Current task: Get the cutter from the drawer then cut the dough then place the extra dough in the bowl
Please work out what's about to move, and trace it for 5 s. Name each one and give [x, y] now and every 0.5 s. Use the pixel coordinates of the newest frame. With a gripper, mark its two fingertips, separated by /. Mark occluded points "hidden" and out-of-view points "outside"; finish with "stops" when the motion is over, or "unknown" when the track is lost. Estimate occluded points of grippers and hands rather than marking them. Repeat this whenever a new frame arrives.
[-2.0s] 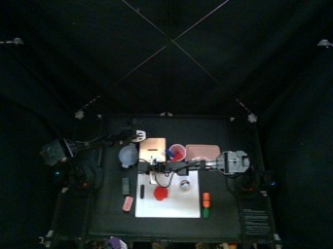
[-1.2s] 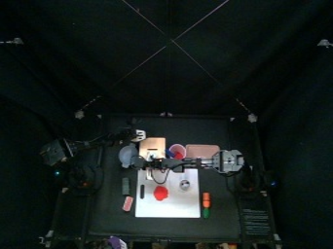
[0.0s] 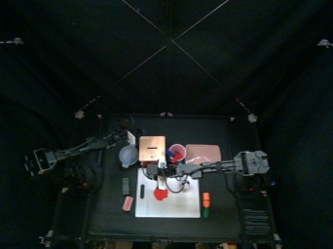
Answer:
round metal cutter: [185, 185] [185, 185] [185, 185] [185, 185] [183, 184] [174, 184] [168, 186] [164, 190] [161, 191] stops
left gripper: [143, 133]/[143, 135] [145, 152]/[145, 153] [146, 165]/[146, 167] [152, 173]/[152, 175] [153, 174]/[153, 176] [152, 175]/[152, 176] [149, 174]/[149, 176] [145, 173]/[145, 176] stops
right gripper: [153, 173]/[153, 175] [171, 178]/[172, 180] [190, 178]/[190, 181] [190, 177]/[189, 185] [185, 180]/[185, 186] [176, 181]/[177, 185] [170, 184]/[171, 187] [165, 188]/[166, 191] [162, 189]/[163, 193] [162, 188]/[163, 196] [165, 186]/[166, 195]

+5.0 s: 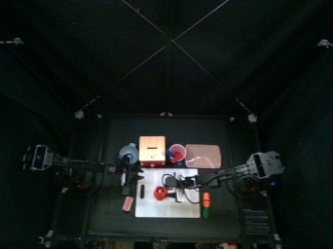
left gripper: [144, 172]/[144, 178] [147, 174]/[144, 187] [151, 178]/[148, 191] [155, 182]/[153, 194] [158, 186]/[156, 197] [157, 188]/[156, 195] [157, 188]/[156, 195] [157, 189]/[156, 194] stops
right gripper: [165, 186]/[166, 195] [171, 180]/[170, 188] [169, 182]/[168, 191] [166, 185]/[167, 193] [164, 187]/[165, 195] [164, 189]/[165, 195] [164, 189]/[165, 195] [163, 189]/[164, 195] [162, 190]/[163, 193] stops

